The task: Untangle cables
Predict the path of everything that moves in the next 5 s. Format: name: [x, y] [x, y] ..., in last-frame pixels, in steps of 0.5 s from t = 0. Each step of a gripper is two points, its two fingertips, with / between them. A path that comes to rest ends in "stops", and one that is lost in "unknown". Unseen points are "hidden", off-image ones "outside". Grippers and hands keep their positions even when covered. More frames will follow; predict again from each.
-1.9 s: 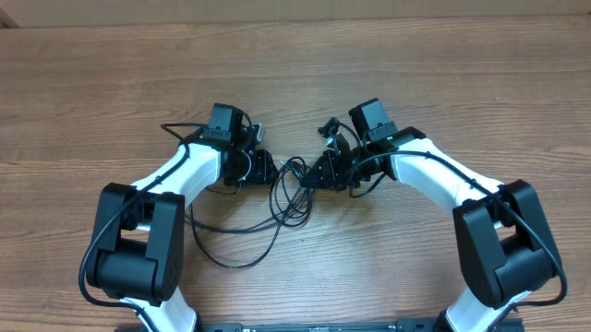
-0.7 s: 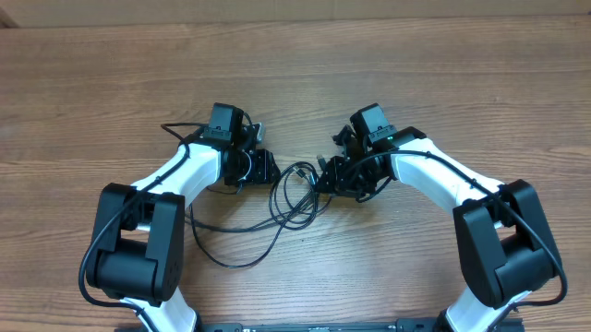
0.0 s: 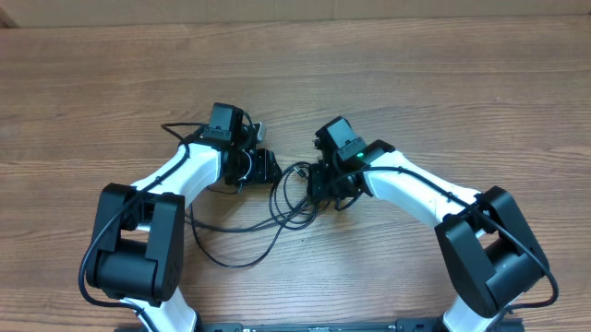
robot's left gripper: [263, 176]/[280, 174] [265, 183]/[280, 181] [248, 182]/[262, 181] stops
robot's right gripper: [312, 191]/[316, 191] [306, 184]/[306, 184] [306, 188]/[307, 188] [325, 193]/[334, 193] [299, 176]/[310, 176] [292, 169]/[304, 166] [292, 168]/[303, 165] [295, 173]/[300, 171] [301, 174]/[303, 174] [321, 195]/[323, 195] [326, 206]/[335, 206]

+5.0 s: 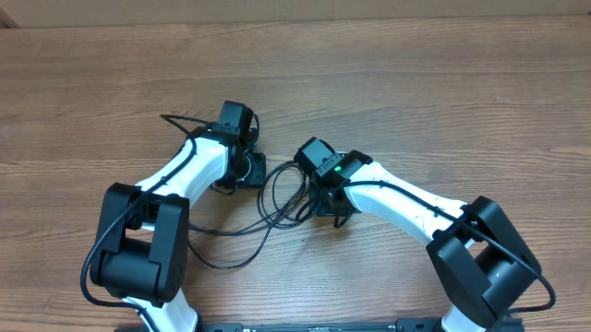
tangled black cables: [256, 202] [256, 202] [256, 202] [256, 202] [256, 202] [253, 204] [253, 192] [257, 137] [248, 130] [268, 139] [272, 138]
robot's left gripper: [246, 181]/[261, 180] [246, 169]/[265, 168] [278, 184]/[301, 187] [289, 177]/[305, 180] [278, 197]/[301, 201] [279, 203]/[303, 207] [293, 202]/[293, 202] [285, 51]/[286, 51] [263, 60]/[267, 61] [279, 155]/[290, 158] [285, 163]/[297, 166]
robot's right gripper: [326, 206]/[335, 206] [332, 200]/[358, 202] [354, 191]/[394, 202] [344, 197]/[384, 209] [324, 199]/[362, 211] [348, 185]/[384, 205] [366, 179]/[400, 201] [382, 175]/[415, 200] [395, 174]/[427, 201] stops

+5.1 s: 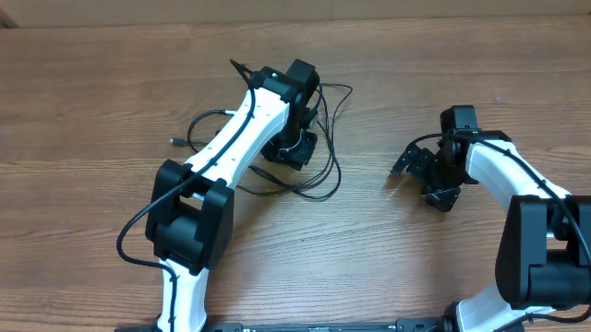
robot's left gripper: [290, 165]/[301, 168] [317, 171]/[330, 175] [325, 176]/[348, 184] [321, 166]/[340, 172] [325, 149]/[329, 151] [321, 160]/[321, 160] [311, 173]/[319, 175] [308, 181]/[309, 181] [310, 158]/[316, 159] [314, 154]/[327, 156] [308, 124]/[324, 124]

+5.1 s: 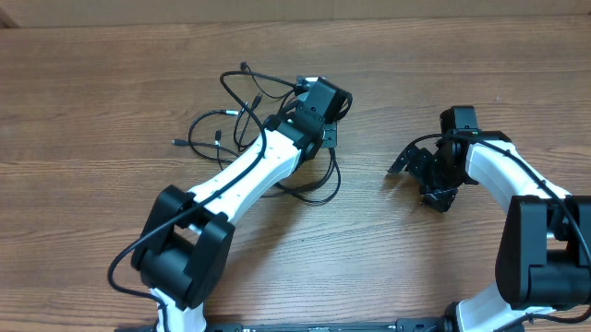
robot's left gripper: [304, 125]/[322, 124] [299, 121]/[320, 118] [294, 116]/[315, 110] [284, 126]/[321, 116] [283, 126]/[322, 117] [283, 126]/[322, 117] [283, 126]/[322, 117] [283, 126]/[322, 117] [280, 131]/[319, 122] [284, 125]/[322, 115] [303, 118]/[304, 117]

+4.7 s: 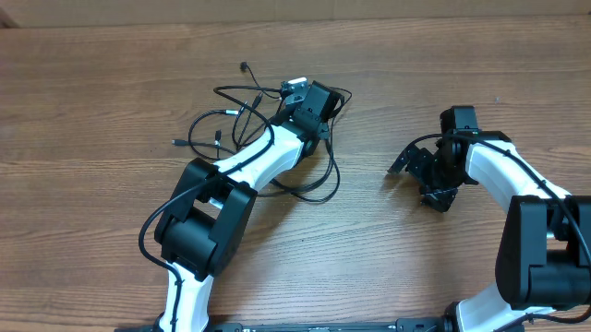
tangled black cables: [272, 138] [271, 138] [270, 138] [270, 138] [270, 138] [270, 138] [270, 138] [270, 138] [270, 138] [270, 138] [261, 127]
robot's left gripper: [297, 121]/[309, 118] [300, 117]/[309, 115] [294, 114]/[303, 111] [297, 116]/[298, 116] [298, 117]/[298, 117] [298, 123]/[298, 123] [293, 120]/[308, 116] [283, 121]/[321, 110] [294, 118]/[309, 114] [300, 118]/[301, 118] [288, 81]/[288, 81]

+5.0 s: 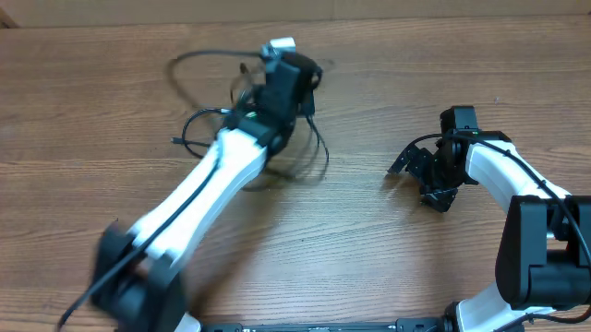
tangled black cables: [261, 127] [263, 135] [265, 151] [266, 162] [265, 169] [264, 172] [265, 172] [265, 172] [264, 172] [264, 176] [265, 179]
robot's left gripper: [288, 81]/[288, 81] [286, 69]/[286, 69] [276, 140]/[276, 140] [279, 163]/[279, 163] [287, 184]/[288, 184] [280, 182]/[282, 183] [276, 178]/[281, 180] [274, 180]/[275, 180] [266, 179]/[267, 179] [276, 190]/[276, 190] [284, 193]/[284, 193]
robot's right gripper: [391, 173]/[421, 200] [391, 173]/[421, 200] [391, 173]/[421, 200] [391, 173]/[421, 200] [391, 173]/[421, 200] [370, 178]/[395, 205] [358, 183]/[367, 196] [331, 194]/[348, 208] [312, 197]/[326, 207] [315, 198]/[321, 202] [344, 196]/[350, 198]

